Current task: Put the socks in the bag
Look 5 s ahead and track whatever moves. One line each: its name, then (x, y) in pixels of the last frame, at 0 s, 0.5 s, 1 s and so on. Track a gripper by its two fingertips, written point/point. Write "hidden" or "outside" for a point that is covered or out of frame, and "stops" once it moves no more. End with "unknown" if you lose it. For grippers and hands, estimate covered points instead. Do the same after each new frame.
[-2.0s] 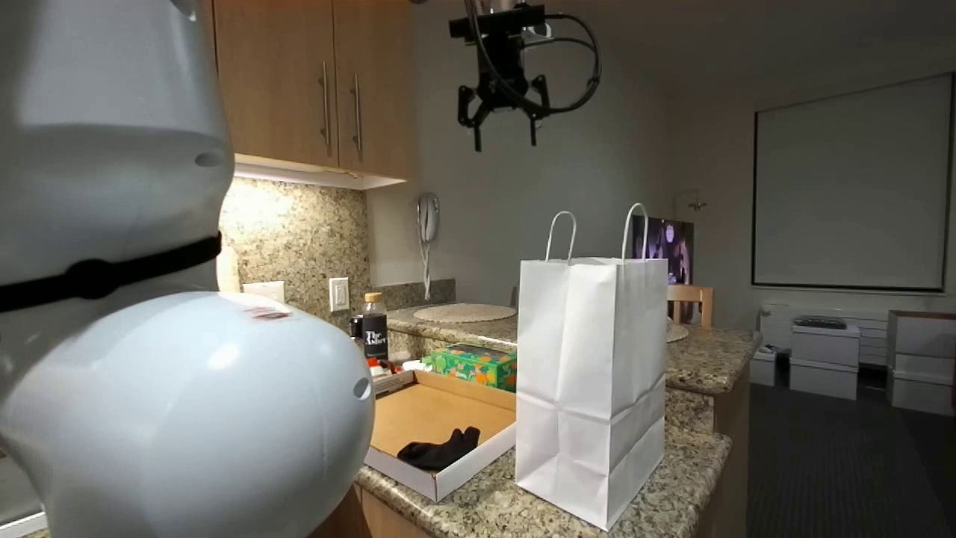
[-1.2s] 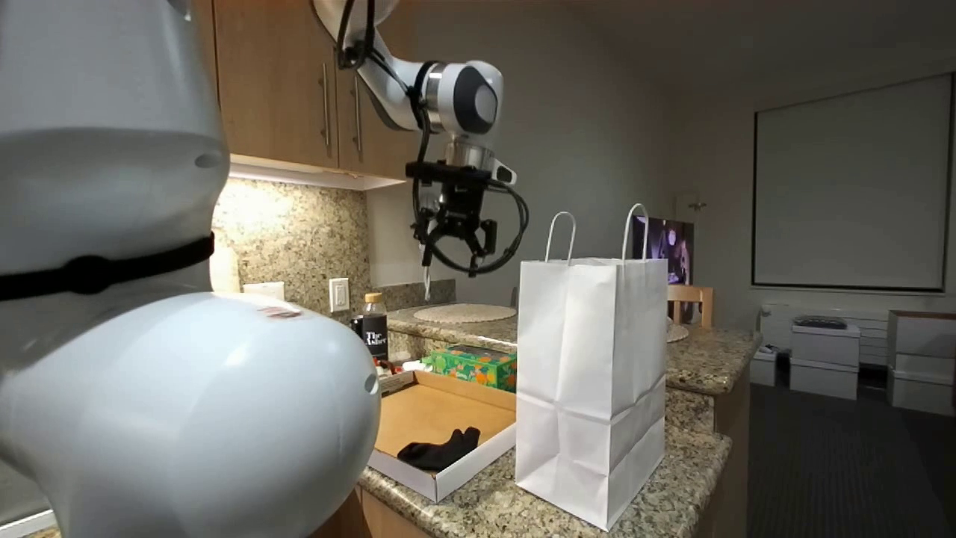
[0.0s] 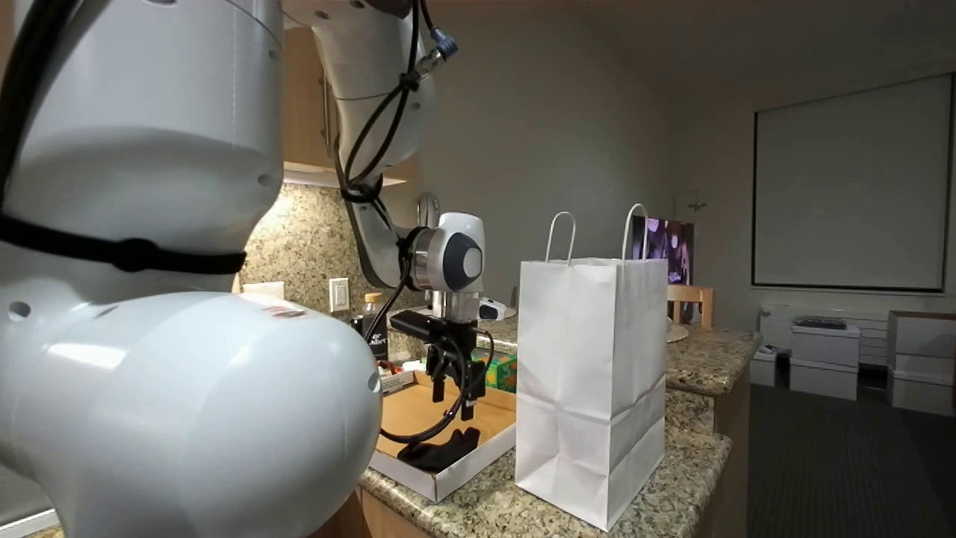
black socks: (441, 450) (439, 450) (438, 450) (442, 444) (450, 434) (460, 379) (465, 273) (487, 207) (525, 173) (563, 140) (584, 177)
gripper: (465, 418)/(439, 402) (456, 447)/(430, 432) (446, 461)/(429, 450) (441, 459)/(437, 457) (443, 451)/(442, 450) (462, 373)/(461, 372) (458, 263)/(457, 263) (487, 160)/(485, 161) (542, 119)/(541, 119) (569, 114)/(568, 113) (574, 115)/(563, 111)

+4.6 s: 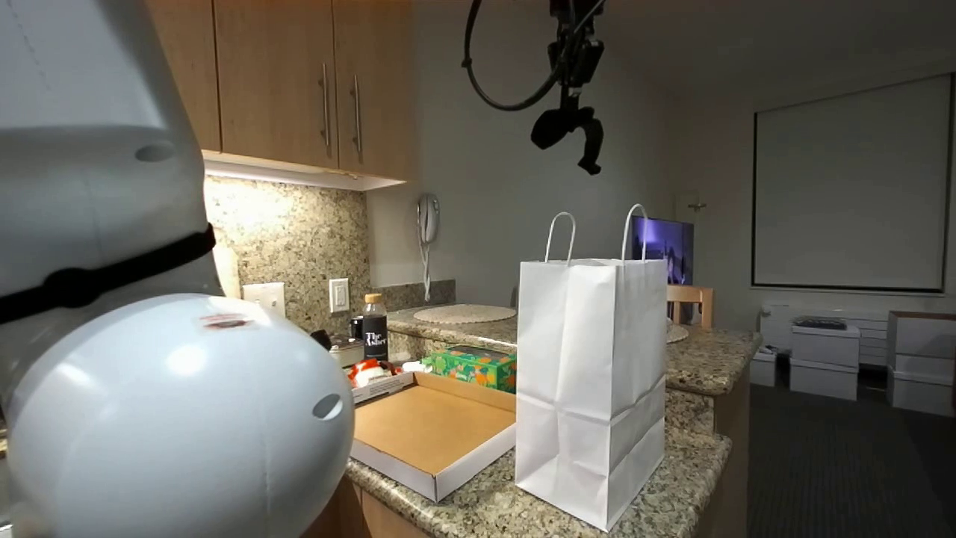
black socks: (571, 133) (587, 188) (603, 242) (605, 250) stops
gripper: (571, 114)/(568, 113) (576, 116)/(562, 111) (572, 121)/(551, 115) (530, 163)/(509, 164) (550, 198)/(534, 212) (562, 212)/(547, 228) (579, 222)/(567, 245) (572, 216)/(563, 248) (565, 220)/(557, 259) (576, 220)/(574, 260) (580, 227)/(579, 262)

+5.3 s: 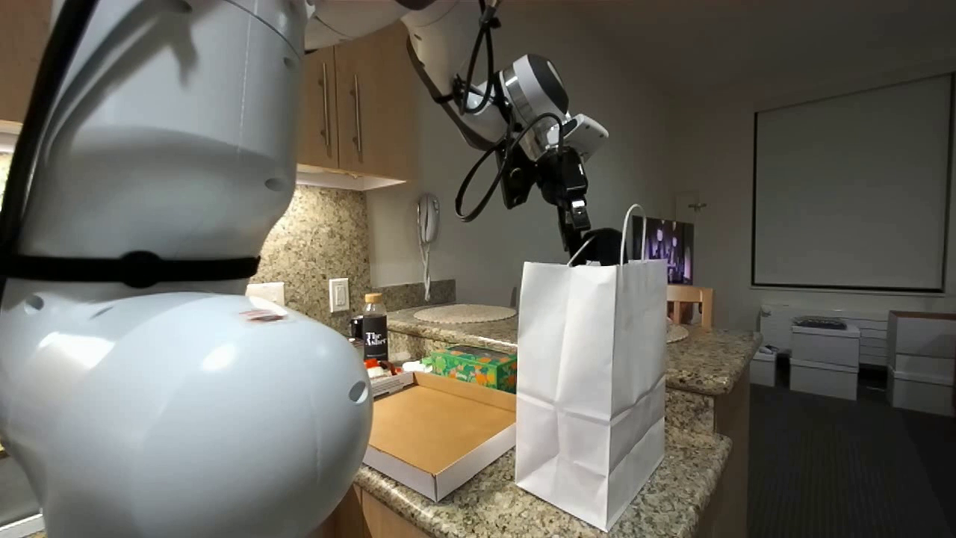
black socks: (602, 248) (609, 252) (609, 249) (621, 254) (625, 251) hidden hidden hidden hidden hidden hidden
gripper: (584, 230)/(582, 263) (588, 232)/(586, 264) (589, 226)/(594, 259) (591, 219)/(600, 249) (594, 211)/(607, 240) (593, 201)/(608, 229) (584, 197)/(596, 221) (566, 198)/(564, 215) (528, 182)/(513, 199) (482, 209)/(457, 220) (462, 261)/(427, 267)

